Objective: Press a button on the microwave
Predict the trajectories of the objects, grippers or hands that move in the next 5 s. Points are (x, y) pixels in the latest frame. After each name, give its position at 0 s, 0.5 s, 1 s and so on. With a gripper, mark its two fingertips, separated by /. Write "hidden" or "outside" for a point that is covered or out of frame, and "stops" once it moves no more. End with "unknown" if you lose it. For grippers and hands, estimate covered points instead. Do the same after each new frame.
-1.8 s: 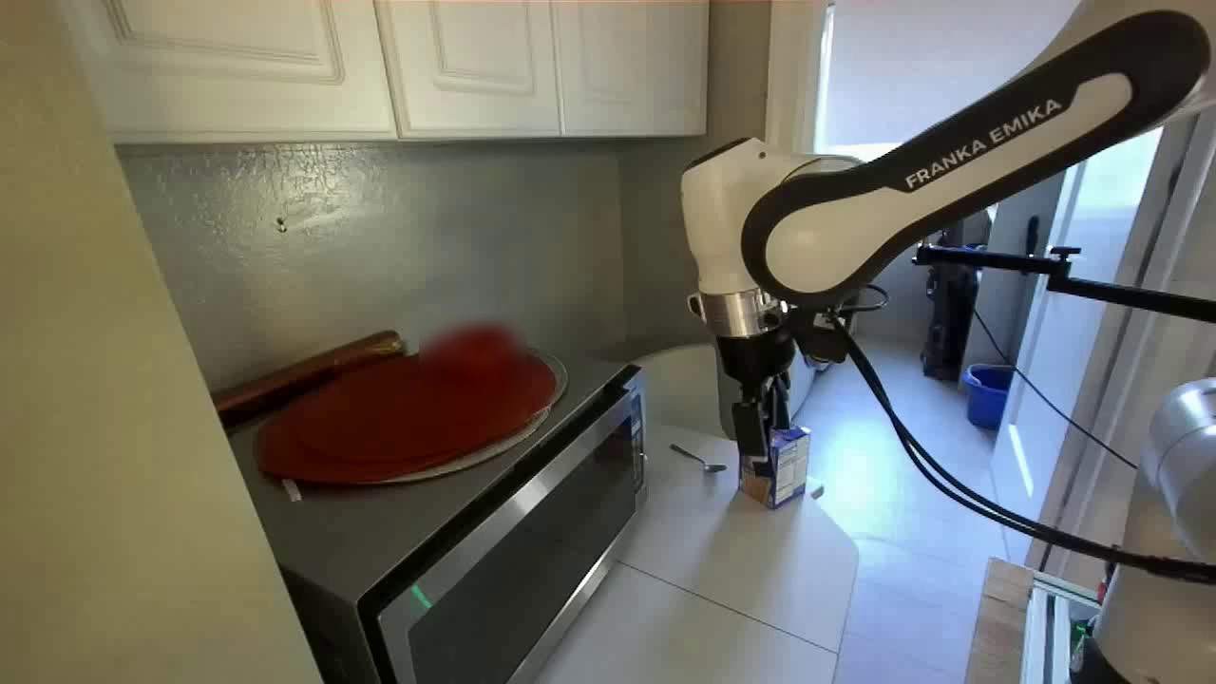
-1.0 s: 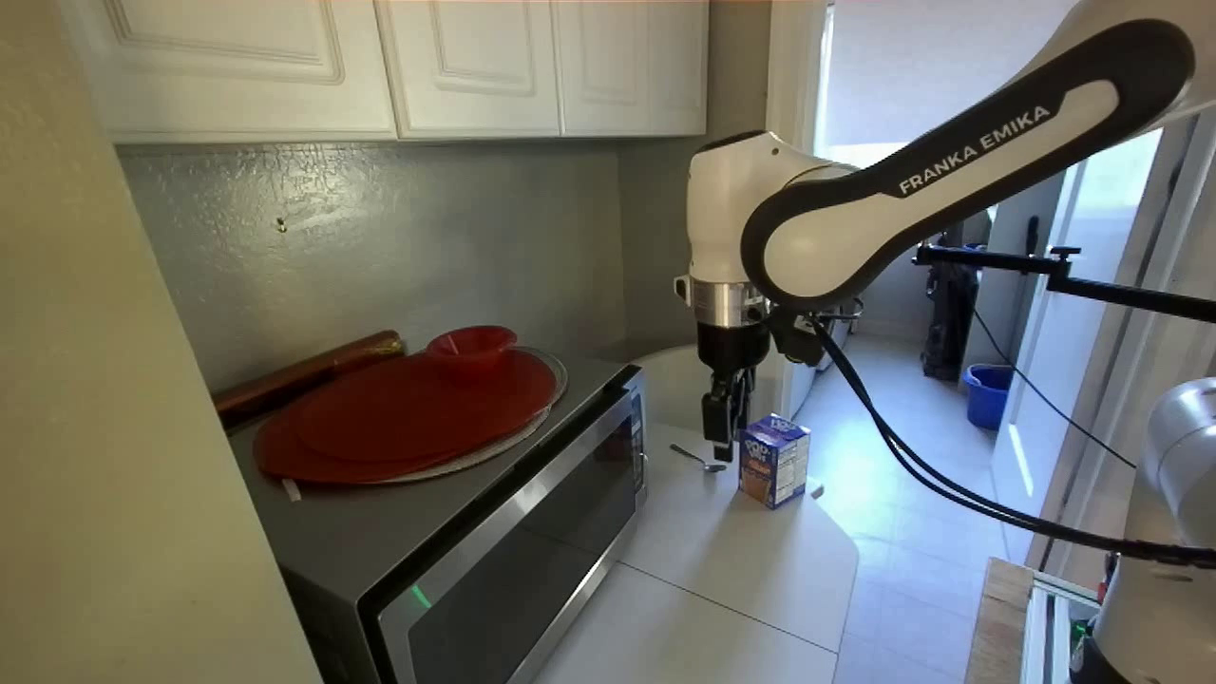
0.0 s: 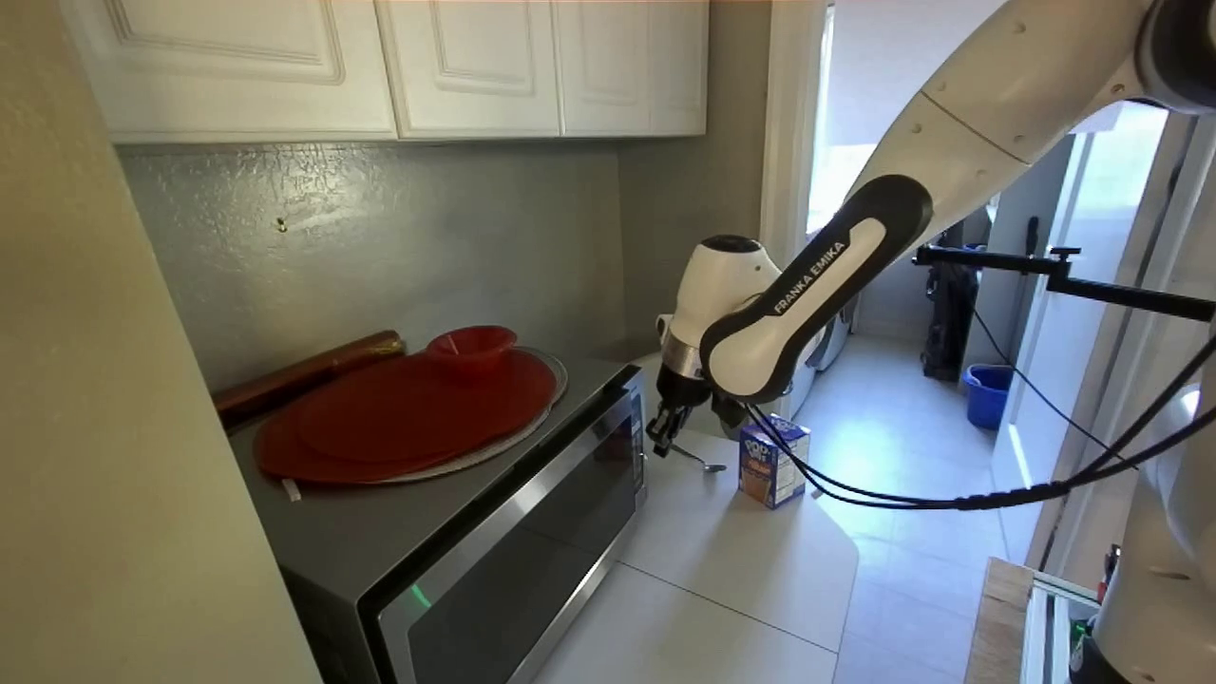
gripper: (661, 451)/(660, 451) (664, 449)/(664, 449) (663, 452)/(663, 452) (671, 476)/(670, 476) (664, 476)/(664, 476) (661, 481)/(661, 481) (650, 486)/(650, 486) stops

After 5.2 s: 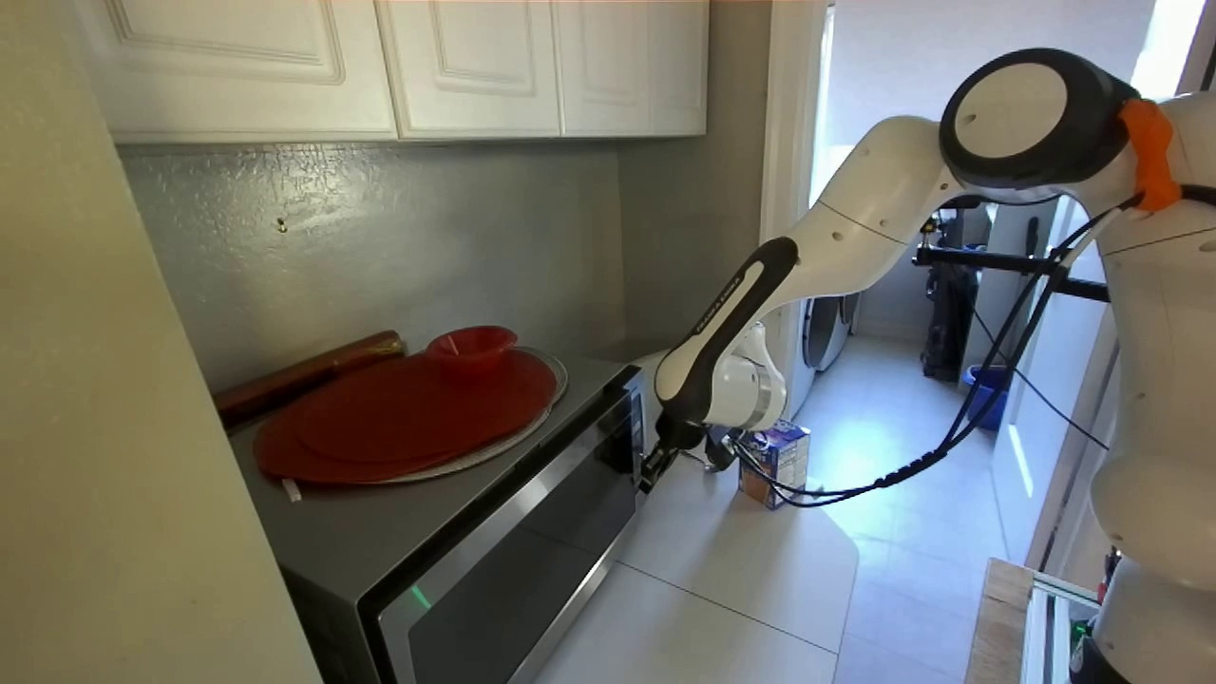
gripper: (645, 488)/(645, 489) (639, 482)/(639, 482) (646, 479)/(646, 480) (644, 480)/(643, 480) (645, 485)/(645, 485) (641, 485)/(641, 485) (638, 483)/(637, 483) (637, 482)/(637, 482) (636, 479)/(636, 479) (645, 490)/(645, 490) (688, 496)/(688, 496)

